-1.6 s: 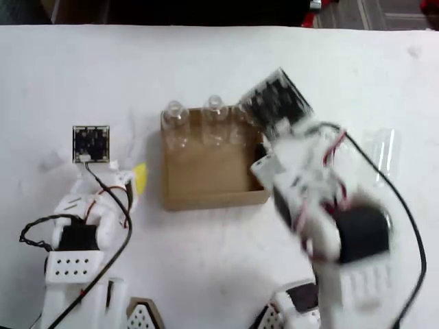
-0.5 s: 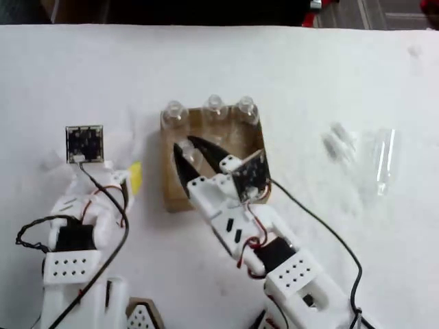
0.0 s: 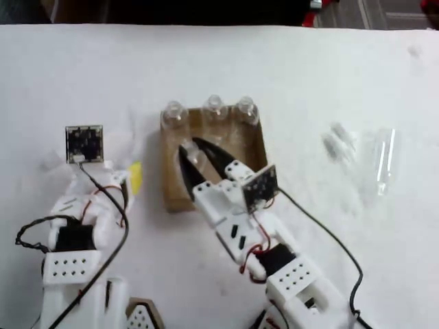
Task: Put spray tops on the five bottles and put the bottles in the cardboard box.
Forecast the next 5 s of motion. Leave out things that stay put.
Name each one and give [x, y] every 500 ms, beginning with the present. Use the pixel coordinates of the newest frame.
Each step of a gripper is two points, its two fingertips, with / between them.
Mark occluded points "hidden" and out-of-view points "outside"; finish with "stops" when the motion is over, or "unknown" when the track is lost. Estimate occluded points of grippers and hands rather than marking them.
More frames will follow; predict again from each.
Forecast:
clear plastic bottle: [190, 163] [192, 162] [192, 164] [189, 171] [187, 177] stops
right gripper: [180, 145]/[193, 138] [183, 141]/[194, 135] [182, 142]/[195, 136] [176, 152]/[195, 142] [170, 162]/[194, 148] [240, 149]/[263, 141] [310, 136]/[331, 135] [369, 124]/[391, 128] [383, 129]/[411, 132] [395, 151]/[427, 157] [367, 152]/[401, 157]

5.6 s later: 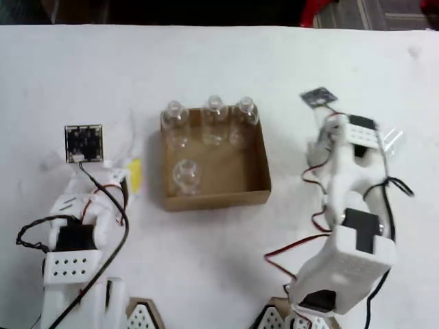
clear plastic bottle: [377, 155] hidden hidden [413, 199] hidden [414, 227] [416, 238] [417, 243] hidden hidden hidden
right gripper: [320, 147]/[357, 151] [367, 117]/[401, 119] [372, 121]/[406, 125] [406, 157]/[432, 171] outside outside outside outside [408, 236]/[434, 251] [396, 217]/[423, 220] [384, 198]/[408, 183]

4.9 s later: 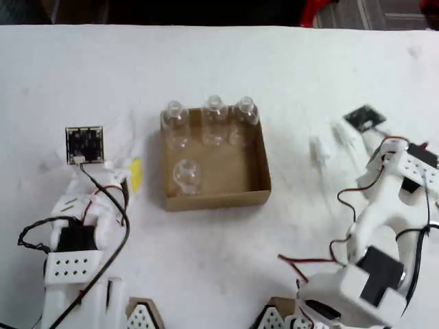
right gripper: [381, 192]/[409, 180] [396, 225]/[405, 196] [391, 226]/[399, 204] [389, 228]/[396, 209] [386, 229]/[392, 214] [385, 230]/[390, 217] [380, 213]/[388, 200] [362, 193]/[372, 182] [339, 177]/[350, 167] [316, 161]/[328, 151] [262, 146]/[274, 138]

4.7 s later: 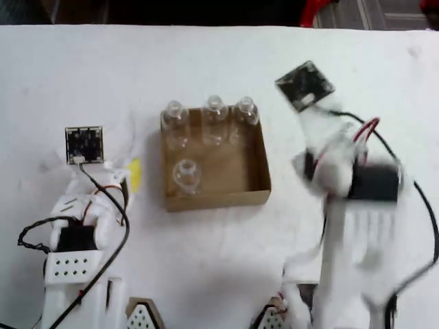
clear plastic bottle: hidden hidden [247, 161] [247, 170] stops
left gripper: [82, 159]/[139, 160] [81, 159]/[138, 160] [81, 159]/[138, 160] [82, 159]/[139, 160] [83, 159]/[139, 159] [83, 160]/[138, 160] [81, 162]/[137, 163] [79, 160]/[135, 161] [64, 153]/[121, 151] [14, 129]/[71, 118] [14, 152]/[62, 130]
right gripper: [307, 155]/[319, 145] [245, 140]/[257, 133] [239, 132]/[251, 128] [239, 144]/[251, 142] [238, 145]/[251, 143] [237, 146]/[256, 143] [236, 147]/[264, 140] [252, 145]/[281, 138] [279, 146]/[310, 142] [298, 146]/[331, 144] [307, 160]/[342, 163]

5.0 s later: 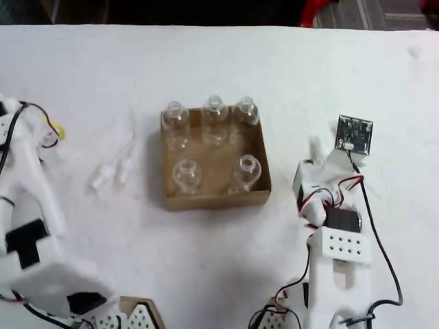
white spray top with tube: [66, 154] [66, 154] [66, 154] [67, 153] [60, 159] [54, 164] [54, 164] [49, 169] hidden hidden [47, 96]
left gripper: [14, 152]/[62, 130] [12, 158]/[58, 136] [16, 157]/[63, 135] [23, 159]/[68, 137] [40, 161]/[69, 147] [37, 159]/[59, 146] [35, 160]/[55, 146] [37, 166]/[49, 159] [22, 148]/[31, 144] [4, 102]/[15, 98] [21, 35]/[35, 33]
right gripper: [307, 160]/[342, 163] [307, 162]/[342, 164] [305, 159]/[339, 161] [300, 159]/[333, 161] stops

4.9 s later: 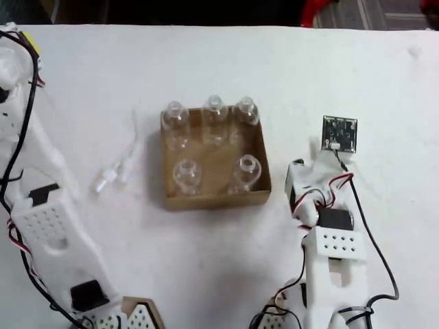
white spray top with tube: [41, 93] [71, 110] hidden [117, 43] [133, 41] [164, 38] [169, 37] [172, 51] [175, 66] [178, 80] [175, 88]
left gripper: [10, 34]/[23, 32] [67, 40]/[83, 39] [102, 30]/[120, 30] [108, 17]/[129, 18] [124, 18]/[148, 22] [159, 17]/[179, 22] [165, 15]/[185, 21] [169, 31]/[187, 36] [172, 47]/[190, 52] [176, 63]/[192, 68] [171, 71]/[186, 75]

